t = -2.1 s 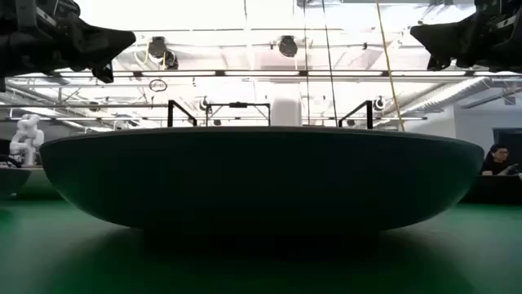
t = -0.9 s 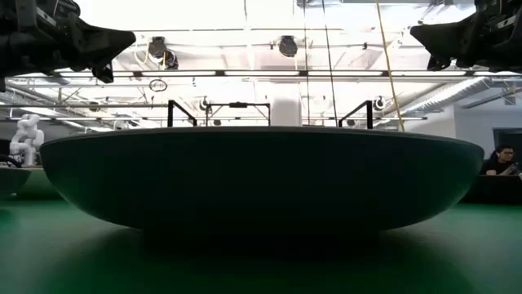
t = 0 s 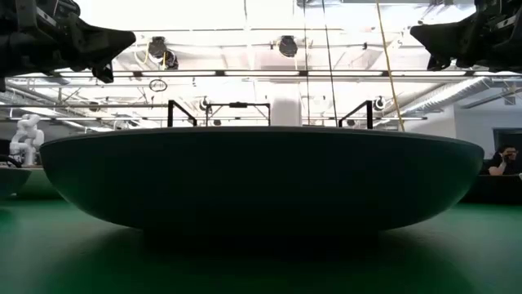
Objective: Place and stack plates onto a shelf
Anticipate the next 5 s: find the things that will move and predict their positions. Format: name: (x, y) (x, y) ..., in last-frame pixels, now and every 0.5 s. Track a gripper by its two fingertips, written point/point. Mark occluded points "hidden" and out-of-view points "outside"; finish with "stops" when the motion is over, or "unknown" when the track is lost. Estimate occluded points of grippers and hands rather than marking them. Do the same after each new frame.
robot's right gripper: (411, 40)/(411, 40) (411, 40)/(411, 40) (411, 40)/(411, 40) (411, 40)/(411, 40) (411, 40)/(411, 40) (411, 40)/(411, 40) (411, 40)/(411, 40) (411, 39)/(411, 39) (404, 28)/(404, 28) (386, 71)/(386, 71) (386, 68)/(386, 69)

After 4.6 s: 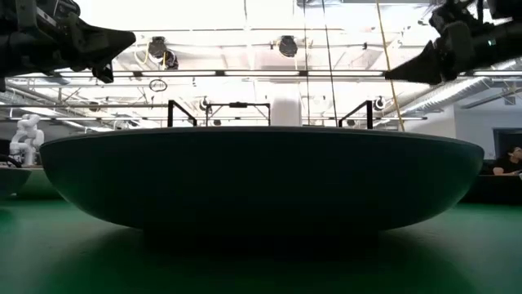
grey plate: hidden hidden hidden hidden hidden hidden hidden hidden (297, 65) (297, 131) hidden
robot's right gripper: (385, 73)/(385, 73) (390, 82)/(390, 84) (396, 142)/(398, 139) (403, 171)/(405, 164) (405, 178)/(407, 171) (404, 175)/(404, 175) (389, 145)/(389, 145) (350, 71)/(350, 71) (301, 60)/(301, 60) (305, 132)/(305, 132) (317, 149)/(317, 149)

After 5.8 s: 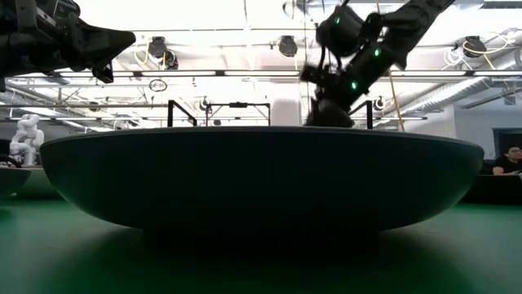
light green plate: (83, 182) (83, 182) (83, 182) (83, 182) (83, 182) (83, 182) (83, 182) (83, 182) (83, 182) (83, 180) (121, 108)
robot's left gripper: (135, 38)/(135, 38) (135, 38)/(135, 38) (135, 38)/(134, 37) (147, 27)/(147, 26) (144, 110)/(144, 109) (112, 129)/(112, 129) (108, 118)/(108, 118) (94, 149)/(90, 147) (90, 174)/(87, 177) (81, 188)/(80, 189) (117, 96)/(117, 95)
robot's right gripper: (302, 136)/(301, 133) (306, 32)/(304, 36) outside outside outside outside outside outside stops

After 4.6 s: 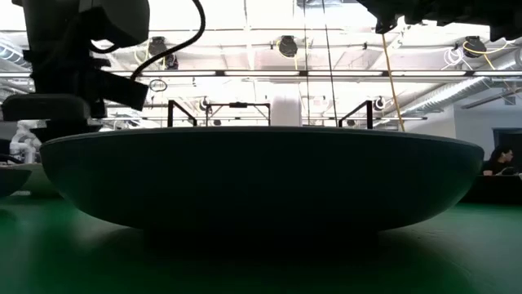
light green plate: (83, 180) (127, 97) (213, 91) (294, 95) (311, 126) (312, 131) hidden hidden hidden hidden hidden
robot's left gripper: (83, 186)/(83, 186) (130, 78)/(130, 78) (249, 39)/(249, 39) (289, 106)/(289, 106) (298, 131)/(297, 133) (303, 122)/(303, 129) (287, 71)/(289, 75) outside (182, 13)/(182, 3) (173, 37)/(173, 29) (173, 35)/(172, 27)
robot's right gripper: outside outside outside outside outside outside outside outside outside (358, 42)/(353, 49) (368, 80)/(364, 86)

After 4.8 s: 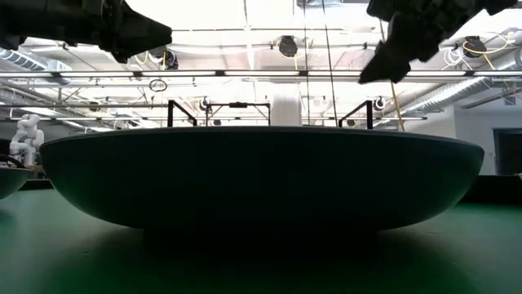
dark brown plate: (479, 189) (479, 189) (479, 189) (471, 183) (415, 138) (349, 90) (318, 108) hidden hidden hidden hidden
robot's left gripper: (173, 38)/(172, 30) (173, 35)/(172, 27) (173, 35)/(172, 27) (173, 35)/(172, 27) (173, 35)/(172, 27) (173, 35)/(172, 27) (173, 33)/(172, 23) (173, 34)/(172, 23) (175, 34)/(174, 23) (211, 51)/(211, 44) (214, 94)/(208, 92)
robot's right gripper: (366, 73)/(362, 79) (387, 90)/(383, 95) (430, 143)/(424, 145) (459, 185)/(451, 183) (456, 170)/(456, 171) (359, 57)/(359, 57) (317, 96)/(317, 96) (311, 132)/(312, 132) (311, 115)/(312, 114) (311, 52)/(312, 53) (341, 22)/(340, 26)

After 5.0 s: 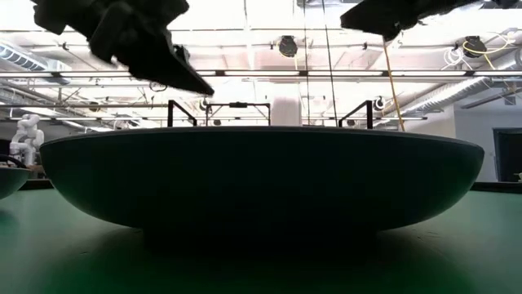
pink plate: hidden hidden hidden (245, 123) (267, 68) (287, 66) (305, 104) (309, 116) hidden hidden hidden
robot's left gripper: (214, 94)/(208, 92) (194, 136)/(177, 141) (195, 181)/(177, 192) (196, 181)/(195, 181) (247, 47)/(247, 48) (275, 70)/(275, 70) (292, 115)/(292, 116) (296, 112)/(295, 115) (298, 101)/(297, 109) (279, 28)/(281, 31) outside
robot's right gripper: (341, 22)/(340, 26) (360, 14)/(358, 19) (360, 12)/(358, 17) (360, 13)/(358, 17) (359, 9)/(358, 13) (365, 1)/(362, 6) outside outside/(374, 3) stops

